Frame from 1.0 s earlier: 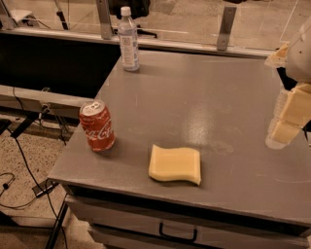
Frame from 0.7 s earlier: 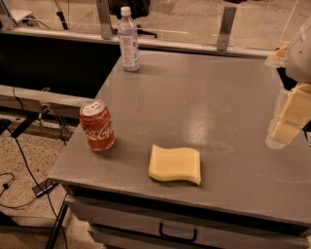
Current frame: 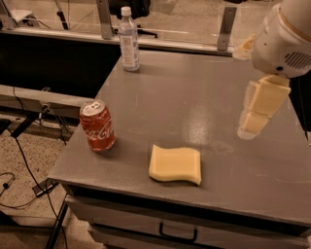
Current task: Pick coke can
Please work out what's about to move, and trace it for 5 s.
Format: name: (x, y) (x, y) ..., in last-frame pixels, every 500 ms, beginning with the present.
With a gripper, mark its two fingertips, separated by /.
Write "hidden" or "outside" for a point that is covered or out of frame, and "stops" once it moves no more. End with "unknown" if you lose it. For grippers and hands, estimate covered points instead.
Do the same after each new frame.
robot gripper: (245, 136)/(235, 55) (207, 135)/(187, 59) (174, 136)/(146, 66) (147, 138)/(111, 72) (129, 140)/(85, 76) (115, 141)/(68, 80) (107, 141)/(61, 83) (107, 140)/(60, 85) (109, 140)/(62, 86) (104, 135)/(70, 96) (98, 130)/(77, 106)

